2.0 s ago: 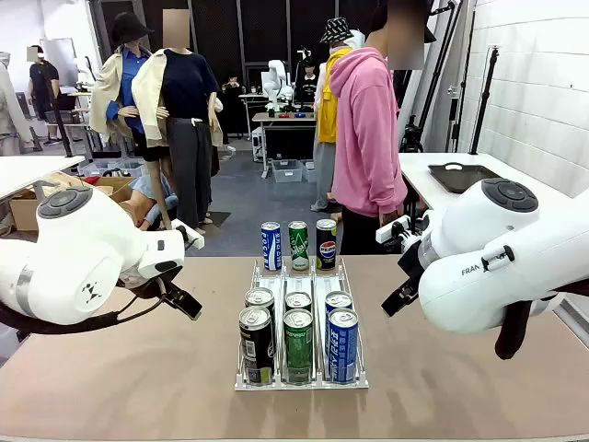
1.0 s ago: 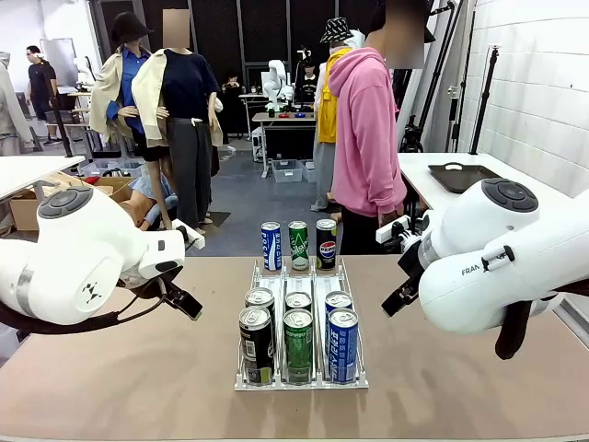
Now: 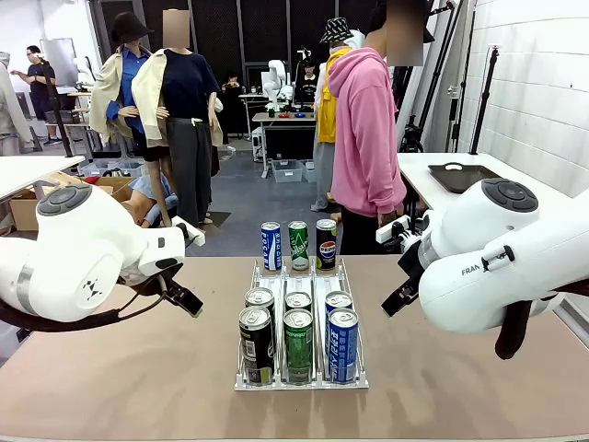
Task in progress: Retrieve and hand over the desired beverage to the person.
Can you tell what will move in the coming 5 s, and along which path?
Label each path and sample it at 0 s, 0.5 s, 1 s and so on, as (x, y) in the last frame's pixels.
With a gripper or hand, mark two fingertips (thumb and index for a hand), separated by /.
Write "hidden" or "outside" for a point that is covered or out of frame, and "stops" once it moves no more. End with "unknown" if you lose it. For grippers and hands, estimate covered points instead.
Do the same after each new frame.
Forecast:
black serving tray: (467, 178) (467, 178) (469, 178) (472, 179) (465, 162) (436, 154) (379, 166) (316, 182) (308, 194) (304, 200) (298, 203)
hand on the left: (397, 230)/(391, 239) (397, 227)/(390, 234) (454, 192)/(455, 203) (482, 176)/(487, 190) (467, 157)/(474, 171) (416, 146)/(417, 164) (344, 155)/(339, 175) (270, 168)/(259, 189) (262, 180)/(250, 199) (260, 187)/(247, 204) (254, 190)/(241, 207)
hand on the right: outside outside (436, 147)/(442, 153) outside (451, 134)/(447, 143) (441, 128)/(443, 139) (405, 141)/(411, 155) (363, 158)/(372, 177) (353, 168)/(367, 190) (350, 176)/(364, 196) (344, 178)/(358, 199)
robot's left gripper: (197, 313)/(169, 295) (170, 265)/(147, 254) (114, 227)/(105, 237) (59, 205)/(58, 230) (37, 184)/(41, 213) stops
robot's right gripper: (416, 291)/(387, 311) (443, 256)/(415, 270) (487, 212)/(471, 209) (541, 203)/(544, 184) (565, 210)/(578, 187) stops

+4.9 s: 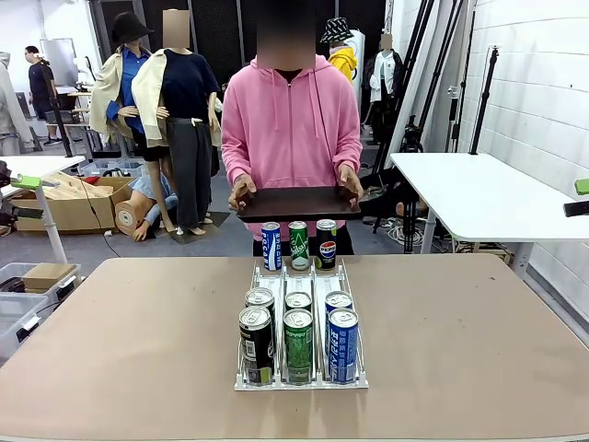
black serving tray: (298, 203) (298, 203) (300, 203) (300, 204) (302, 205) (304, 213) (304, 217) (300, 221) (295, 226) stops
black Pepsi can: (326, 245) (326, 245) (326, 245) (326, 245) (326, 245) (326, 245) (326, 245) (326, 239) (327, 232) (329, 196) (331, 172)
hand on the left: (254, 190)/(241, 207) (254, 192)/(242, 206) (257, 194)/(241, 209) (253, 196)/(239, 209) (253, 193)/(238, 202) (274, 215)/(257, 222) (267, 212)/(242, 227) (256, 217)/(236, 228) (246, 226)/(234, 229) (241, 230)/(232, 229) (238, 231)/(231, 229)
hand on the right: (344, 179)/(358, 199) (345, 178)/(359, 197) (352, 187)/(362, 203) (354, 193)/(364, 205) (358, 199)/(367, 208) (359, 206)/(366, 214) (359, 212)/(366, 218) (351, 213)/(356, 223) (342, 213)/(344, 229) (339, 179)/(340, 196) (343, 155)/(342, 170)

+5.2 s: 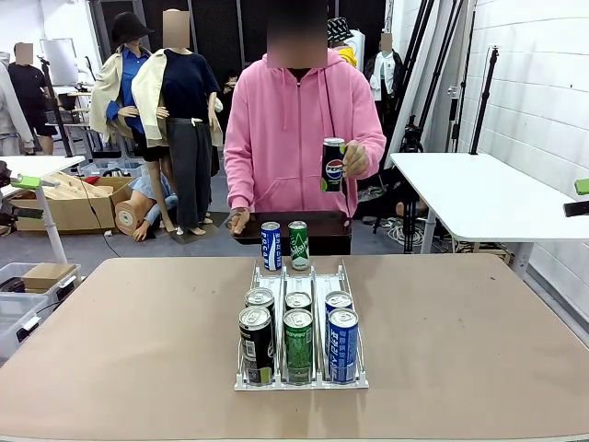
black Pepsi can: (332, 165) (332, 168) (331, 171) (330, 178) (328, 227) (327, 237) (327, 245) stops
hand on the left: (237, 231)/(230, 228) (237, 231)/(230, 228) (237, 232)/(229, 229) (236, 233)/(228, 229) (237, 233)/(228, 230) (236, 232)/(228, 230) (236, 232)/(228, 229) (236, 229)/(228, 230) (236, 227)/(227, 231) (237, 222)/(230, 230) (240, 216)/(233, 228)
hand on the right: (344, 148)/(343, 163) (344, 150)/(342, 165) (342, 153)/(341, 168) (341, 159)/(341, 176) (338, 208)/(339, 226) (338, 217)/(345, 233) (339, 223)/(350, 238) (342, 217)/(349, 233) (345, 212)/(348, 227) (347, 210)/(350, 224) (349, 209)/(353, 223)
robot's left gripper: (40, 186)/(43, 214) (40, 186)/(43, 214) (40, 186)/(43, 214) (40, 186)/(43, 214) (40, 186)/(43, 214) (40, 186)/(43, 214) (40, 186)/(43, 214) (40, 186)/(43, 214) (40, 186)/(43, 214) (40, 186)/(43, 214) (55, 193)/(56, 221)

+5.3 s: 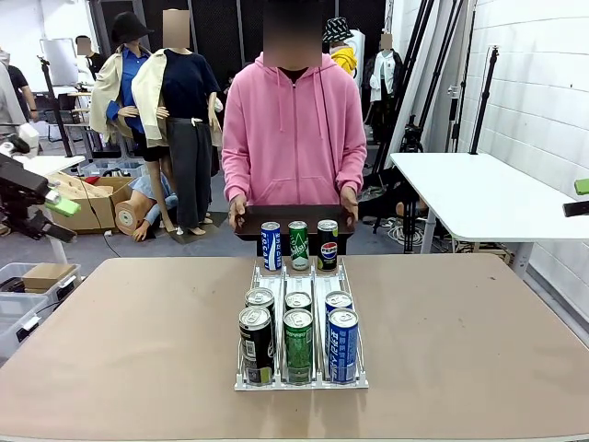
robot's left gripper: (74, 211)/(72, 236) (115, 227)/(107, 245) (167, 249)/(147, 255) (212, 279)/(182, 272) (248, 306)/(211, 291) (268, 313)/(228, 298) (272, 305)/(231, 292) (271, 315)/(229, 303) (271, 318)/(229, 306) (275, 324)/(231, 314) (273, 328)/(229, 319)

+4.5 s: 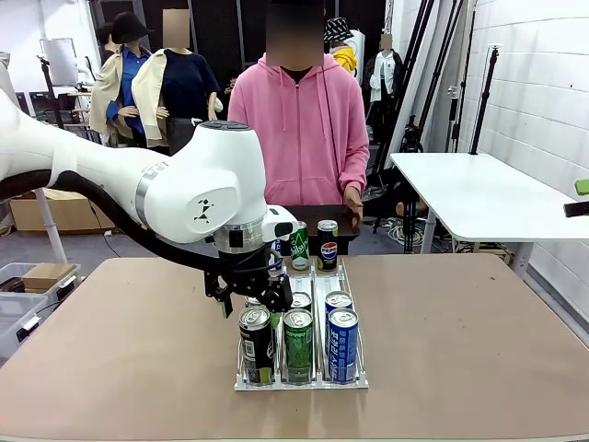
black Pepsi can: (257, 346) (257, 346) (257, 346) (257, 346) (257, 346) (256, 346) (256, 345) (251, 328) (239, 295) (207, 245) (148, 222)
black Pepsi can: (261, 324) (261, 324) (261, 324) (261, 324) (261, 324) (261, 324) (261, 324) (261, 326) (260, 334) (258, 345) (258, 345)
robot's left gripper: (275, 324)/(231, 314) (273, 328)/(229, 319) (275, 336)/(231, 327) (278, 338)/(239, 330) (272, 335)/(244, 329) (271, 335)/(243, 329) (271, 335)/(243, 329) (271, 330)/(243, 324) (258, 289)/(229, 285) (226, 228)/(196, 227) (164, 209)/(135, 205)

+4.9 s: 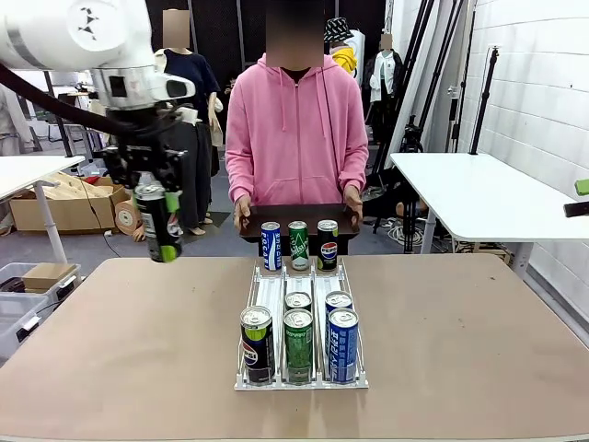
black serving tray: (299, 223) (299, 223) (300, 223) (301, 223) (302, 217) (302, 199) (299, 195) (298, 217) (298, 237) (296, 240) (293, 244)
black Pepsi can: (159, 223) (104, 219) (102, 222) (100, 226) (99, 227) (99, 227) (99, 227) (99, 227) (110, 222) (138, 209) (165, 196)
hand on the left: (248, 214)/(238, 228) (248, 214)/(238, 228) (248, 214)/(239, 228) (249, 214)/(240, 228) (249, 208)/(240, 223) (243, 190)/(235, 203) (227, 185)/(223, 198) (212, 201)/(208, 219) (203, 214)/(199, 237) (201, 214)/(198, 240) (200, 213)/(196, 243)
hand on the right: (354, 208)/(359, 223) (354, 208)/(359, 223) (355, 208)/(360, 223) (356, 208)/(361, 223) (357, 203)/(362, 217) (362, 184)/(366, 200) (366, 176)/(371, 194) (379, 194)/(383, 215) (392, 208)/(394, 235) (394, 204)/(394, 236) (396, 200)/(394, 237)
robot's left gripper: (178, 211)/(148, 208) (120, 206)/(90, 203) (112, 215)/(82, 213) (112, 214)/(83, 211) (112, 214)/(83, 211) (112, 214)/(83, 211) (112, 214)/(83, 211) (112, 214)/(83, 211) (113, 216)/(83, 214) (126, 200)/(96, 201) (155, 177)/(126, 177)

